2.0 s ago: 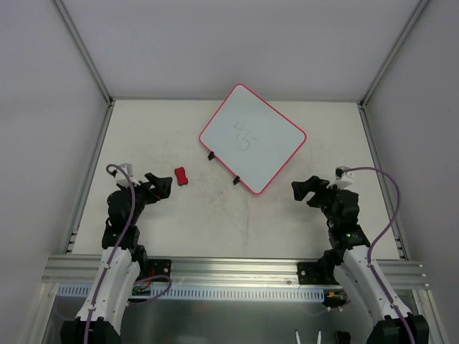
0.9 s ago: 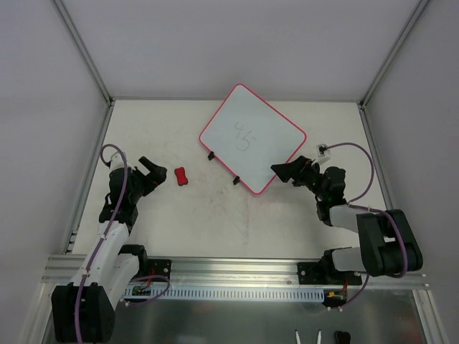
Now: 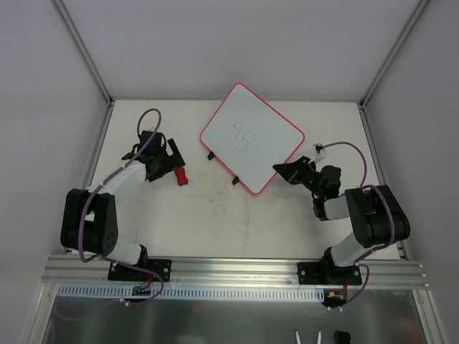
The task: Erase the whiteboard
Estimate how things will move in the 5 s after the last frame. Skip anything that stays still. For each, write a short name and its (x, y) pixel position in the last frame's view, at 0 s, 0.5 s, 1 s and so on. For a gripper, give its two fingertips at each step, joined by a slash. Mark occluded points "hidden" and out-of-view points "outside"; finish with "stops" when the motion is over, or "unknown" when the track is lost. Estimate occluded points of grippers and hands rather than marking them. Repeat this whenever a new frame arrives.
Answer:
red bone-shaped eraser: (181, 176) (181, 176) (181, 176) (179, 176) (179, 176) (179, 176) (178, 176) (178, 176) (181, 175) (198, 142) (217, 130)
left gripper: (184, 165)/(171, 141) (190, 169)/(167, 168) (191, 172)/(167, 179) (186, 173)/(170, 178) (187, 174)/(168, 178) (188, 173)/(167, 178) (187, 172)/(168, 175) (183, 173)/(172, 175) (186, 171)/(176, 174) (198, 143)/(197, 135) (216, 131)/(216, 122)

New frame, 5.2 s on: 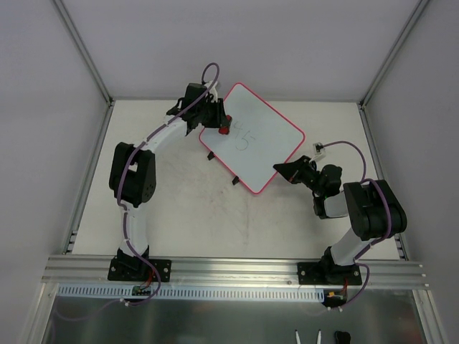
red bone-shaped eraser: (225, 125) (237, 123) (236, 123) (248, 133) (255, 141) (239, 136) (234, 141) (247, 152) (239, 133) (235, 122) (250, 131)
left gripper: (224, 127)/(224, 118) (235, 127)/(237, 117) (234, 126)/(236, 116) (245, 138)/(248, 127) (252, 146)/(255, 135) (237, 141)/(239, 130) (232, 146)/(233, 136) (245, 156)/(246, 146) (238, 137)/(238, 127) (234, 126)/(235, 116) (249, 135)/(250, 125)

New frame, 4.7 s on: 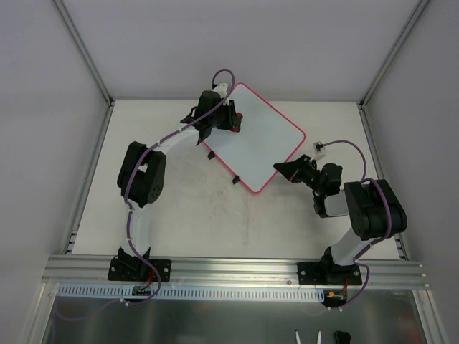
red bone-shaped eraser: (236, 122) (259, 137) (226, 141) (201, 153) (193, 170) (189, 181) stops
left gripper: (235, 126)/(236, 116) (257, 140)/(259, 130) (225, 144)/(226, 134) (200, 155)/(199, 146) (196, 168)/(188, 166) (195, 178)/(177, 183) (195, 174)/(189, 149) (194, 175)/(187, 149) (194, 175)/(186, 148) (186, 178)/(175, 153) (180, 187)/(166, 163)
right gripper: (273, 166)/(277, 170) (273, 166)/(277, 170) (273, 166)/(277, 170) (273, 166)/(277, 170) (273, 166)/(277, 170) (273, 166)/(277, 170) (273, 166)/(277, 170) (271, 167)/(284, 180) (274, 167)/(287, 181) (284, 167)/(295, 186) (294, 174)/(301, 195)

